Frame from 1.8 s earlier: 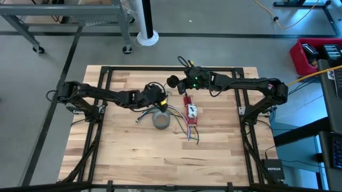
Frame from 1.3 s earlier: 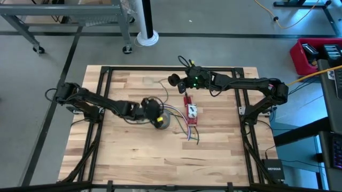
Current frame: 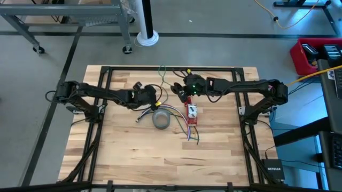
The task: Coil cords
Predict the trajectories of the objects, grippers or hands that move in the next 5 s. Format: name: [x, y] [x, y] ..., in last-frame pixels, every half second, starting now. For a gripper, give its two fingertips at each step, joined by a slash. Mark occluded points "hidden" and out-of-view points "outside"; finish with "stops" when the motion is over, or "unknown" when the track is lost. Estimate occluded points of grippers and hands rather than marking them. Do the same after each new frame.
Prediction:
black wire spool: [176, 89] [175, 70] [174, 51] [172, 57] [171, 62] [172, 67] [174, 69] [175, 70] [174, 71] [174, 71] [173, 66]
robot's left gripper: [152, 90]/[154, 92] [143, 88]/[145, 89] [142, 87]/[145, 88] [163, 89]/[165, 91] [171, 94]/[172, 96] [169, 88]/[170, 91] [169, 88]/[170, 91] [163, 82]/[165, 85] [161, 78]/[163, 80] stops
robot's right gripper: [182, 88]/[182, 88] [178, 51]/[178, 51] [181, 52]/[181, 52] [179, 56]/[179, 56] [179, 63]/[179, 62] [178, 68]/[178, 68] [181, 70]/[181, 70] stops

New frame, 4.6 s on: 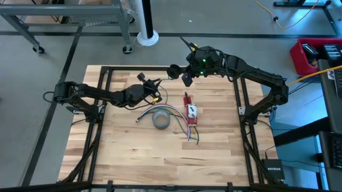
black wire spool: [174, 71] [173, 65] [173, 59] [173, 59] [173, 59] [173, 60] [173, 60] [173, 60] [173, 61] [179, 63] [187, 69]
thin green wire: [161, 92] [163, 91] [165, 91] [158, 92] [152, 93] [146, 94] [146, 94] [146, 95] [147, 95] [152, 93] [153, 94]
robot's left gripper: [161, 79]/[161, 80] [162, 82]/[162, 82] [164, 97]/[164, 97] [153, 103]/[153, 103] [135, 105]/[135, 105] [128, 106]/[128, 106] [127, 106]/[128, 107] [129, 106]/[130, 107] [126, 105]/[132, 108] [137, 96]/[141, 101] [130, 95]/[134, 100]
robot's right gripper: [181, 71]/[181, 71] [180, 69]/[180, 69] [180, 59]/[180, 59] [180, 59]/[180, 58] [180, 59]/[180, 58] [180, 59]/[180, 59] [180, 59]/[180, 59] [180, 59]/[180, 59] [180, 60]/[180, 59] [185, 62]/[185, 62] [195, 68]/[195, 68]

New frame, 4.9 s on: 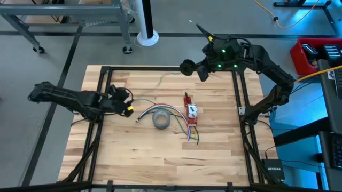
black wire spool: [188, 67] [187, 76] [198, 83] [205, 97] [196, 111] [185, 109] [182, 108] [184, 108] [192, 110] [190, 108] [185, 104]
thin green wire: [153, 93] [153, 96] [157, 100] [160, 104] [158, 106] [156, 105] [154, 105] [154, 105] [157, 105] [156, 105] [154, 105]
robot's left gripper: [130, 94]/[134, 99] [129, 93]/[134, 98] [117, 84]/[121, 88] [113, 85]/[117, 89] [119, 88]/[123, 93] [125, 89]/[128, 94] stops
robot's right gripper: [195, 67]/[195, 67] [194, 75]/[194, 75] [204, 82]/[204, 82] [211, 95]/[211, 95] [200, 109]/[200, 109] [190, 107]/[190, 107] [187, 105]/[187, 105] [188, 105]/[188, 105] [198, 109]/[198, 109] [195, 106]/[195, 105] [188, 102]/[188, 102]

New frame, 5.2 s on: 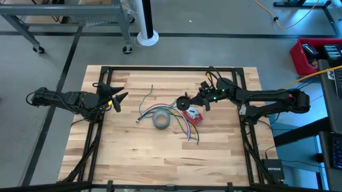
black wire spool: [183, 103] [177, 100] [172, 97] [169, 95] [169, 95] [169, 95] [171, 92] [172, 89] [173, 87] stops
thin green wire: [153, 105] [153, 102] [153, 99] [153, 98] [152, 98] [152, 98] [151, 99] stops
robot's left gripper: [124, 88]/[128, 92] [142, 93]/[145, 99] [152, 90]/[156, 96] [154, 90]/[158, 96] [154, 87]/[158, 92] [155, 87]/[157, 90] [155, 89]/[155, 90] [154, 86]/[154, 86] [159, 90]/[159, 90] [166, 84]/[166, 84] [167, 85]/[167, 85]
robot's right gripper: [187, 102]/[187, 102] [176, 94]/[176, 94] [173, 94]/[173, 94] [173, 94]/[173, 94] [174, 94]/[174, 94] [174, 94]/[174, 94] [173, 93]/[173, 93] [176, 91]/[176, 91] [179, 87]/[179, 87] [180, 89]/[180, 89] [182, 89]/[182, 89]

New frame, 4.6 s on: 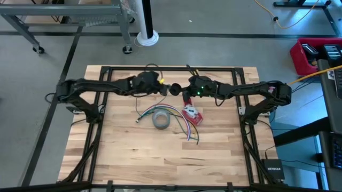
black wire spool: [175, 89] [176, 88] [176, 88] [178, 87] [179, 86] [179, 86] [176, 88] [175, 86] [175, 82] [174, 80] [173, 80]
thin green wire: [150, 101] [151, 100] [152, 100] [153, 99] [155, 99] stops
robot's left gripper: [170, 87]/[170, 87] [165, 84]/[165, 84] [163, 81]/[163, 81] [169, 77]/[169, 77] [169, 86]/[169, 86] [175, 85]/[175, 85] [177, 82]/[177, 82] [179, 87]/[179, 87] [181, 91]/[181, 91] [177, 94]/[177, 94] [173, 92]/[173, 92]
robot's right gripper: [180, 90]/[180, 90] [182, 89]/[182, 89] [181, 89]/[181, 89] [181, 89]/[182, 89] [185, 86]/[185, 86] [184, 86]/[184, 86] [181, 92]/[181, 92] [179, 88]/[179, 88] [179, 81]/[179, 81] stops

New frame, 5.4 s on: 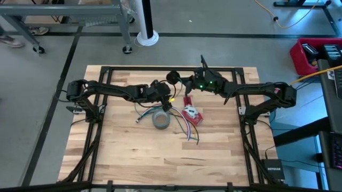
robot's left gripper: [170, 93]/[172, 95] [168, 96]/[169, 98] [171, 95]/[172, 96] [172, 96]/[173, 97] [163, 93]/[164, 95] [145, 88]/[147, 89] [153, 95]/[154, 96] [166, 95]/[167, 96] [172, 97]/[172, 99] stops

